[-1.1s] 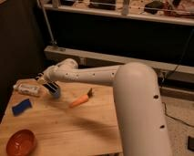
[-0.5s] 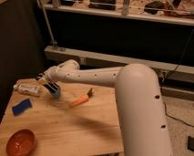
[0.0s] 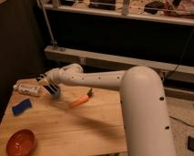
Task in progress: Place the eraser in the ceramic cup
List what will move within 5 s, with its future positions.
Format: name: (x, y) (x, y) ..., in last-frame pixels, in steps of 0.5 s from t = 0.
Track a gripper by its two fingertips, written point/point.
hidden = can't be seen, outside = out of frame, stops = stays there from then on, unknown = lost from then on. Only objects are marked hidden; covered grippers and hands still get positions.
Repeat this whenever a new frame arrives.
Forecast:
black and white striped eraser: (47, 84) (48, 85) (49, 85) (48, 85) (49, 86) (49, 87) (49, 88) (49, 89) (50, 89) stops
blue ceramic cup: (55, 93) (55, 93) (55, 93) (55, 94) (55, 94) (55, 95) (54, 95) (54, 96) (54, 96) (55, 97) (56, 97)
robot's right gripper: (41, 79)/(43, 76) (42, 79)/(45, 76) (43, 80)/(45, 77) (43, 80)/(45, 77) (45, 80)/(47, 78) (46, 81)/(49, 78) (46, 83)/(48, 80) (46, 84)/(48, 81) (46, 84)/(49, 81) (44, 88)/(52, 79) (44, 91)/(54, 78)

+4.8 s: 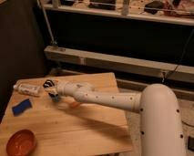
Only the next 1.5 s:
robot's right gripper: (43, 91)/(53, 78) (45, 91)/(55, 78) (46, 90)/(56, 76) (57, 87)/(66, 73)

